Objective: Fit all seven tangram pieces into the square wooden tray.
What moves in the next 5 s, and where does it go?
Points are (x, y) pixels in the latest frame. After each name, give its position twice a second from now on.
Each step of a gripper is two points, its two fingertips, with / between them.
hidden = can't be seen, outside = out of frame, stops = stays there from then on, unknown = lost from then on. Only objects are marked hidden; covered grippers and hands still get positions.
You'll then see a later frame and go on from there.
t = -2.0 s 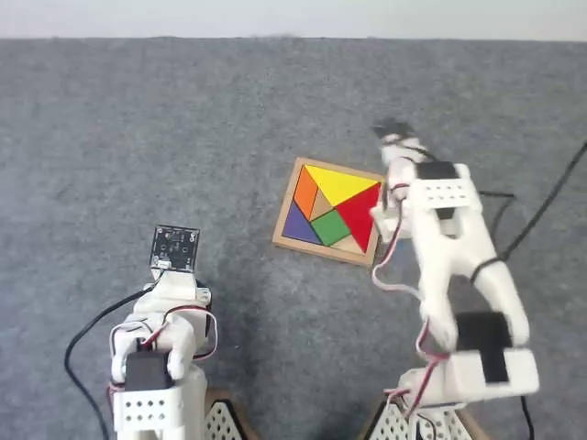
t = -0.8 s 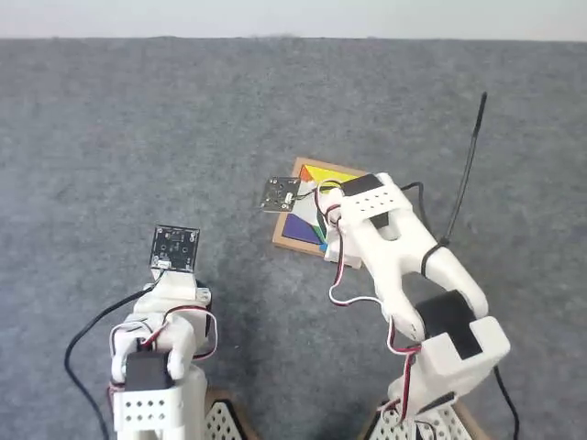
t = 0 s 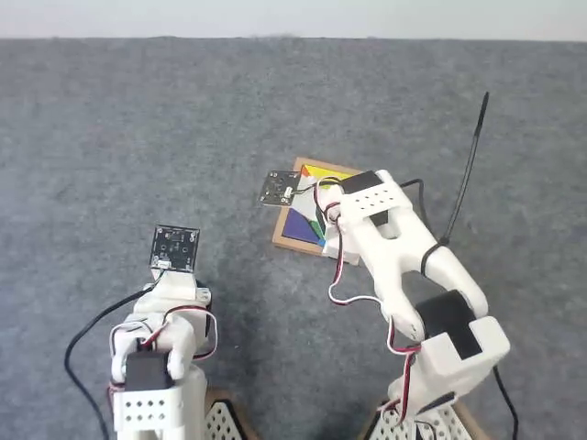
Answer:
right gripper: (334, 247)/(341, 231) (334, 246)/(341, 230) (335, 244)/(344, 229) (332, 239)/(342, 226) (330, 235)/(341, 222) (333, 239)/(343, 227) (343, 234)/(353, 223) (360, 234)/(369, 224) (381, 245)/(390, 238) (402, 260)/(411, 255) (424, 275)/(433, 272)

